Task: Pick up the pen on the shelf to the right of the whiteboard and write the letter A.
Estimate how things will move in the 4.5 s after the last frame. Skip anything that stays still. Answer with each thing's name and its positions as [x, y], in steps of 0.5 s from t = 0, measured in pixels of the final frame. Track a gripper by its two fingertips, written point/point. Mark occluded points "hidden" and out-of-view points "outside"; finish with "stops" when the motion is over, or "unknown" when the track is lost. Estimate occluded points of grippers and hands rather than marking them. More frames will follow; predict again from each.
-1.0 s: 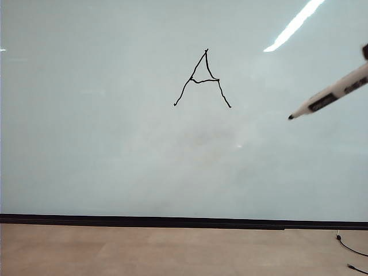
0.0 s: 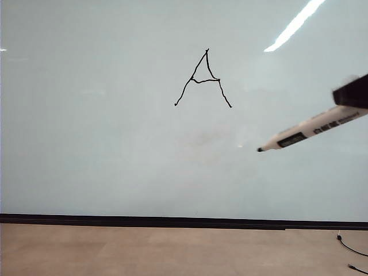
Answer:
white marker pen with black tip: [319, 125] [336, 124] hidden hidden hidden hidden hidden hidden hidden hidden
robot's right gripper: [345, 93]/[349, 93] [366, 95]/outside outside outside outside stops

